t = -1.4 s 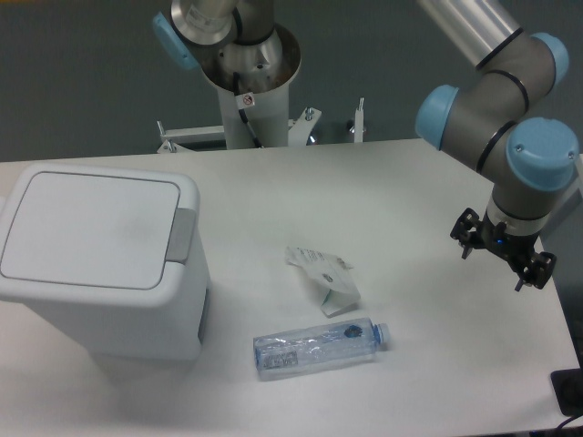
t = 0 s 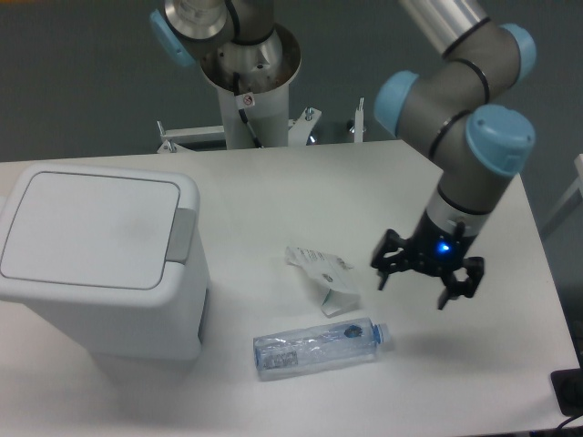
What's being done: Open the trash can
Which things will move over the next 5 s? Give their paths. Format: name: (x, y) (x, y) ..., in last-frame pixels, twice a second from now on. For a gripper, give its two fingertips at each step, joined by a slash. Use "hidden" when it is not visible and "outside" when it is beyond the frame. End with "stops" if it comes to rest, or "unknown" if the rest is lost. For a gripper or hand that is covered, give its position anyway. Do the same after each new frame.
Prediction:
white trash can lid: (89, 229) (89, 229) (89, 229) (89, 229) (87, 227) (80, 218) (46, 207) (13, 197) stops
gripper: (447, 304)/(392, 287) (346, 270)/(291, 247) (303, 262)/(242, 240) (261, 267)/(197, 244) (257, 272)/(193, 251) (254, 265)/(191, 244) (253, 262)/(190, 241) (311, 249)/(243, 235) (462, 223)/(397, 222) (526, 207)/(467, 191) (534, 212)/(485, 185)

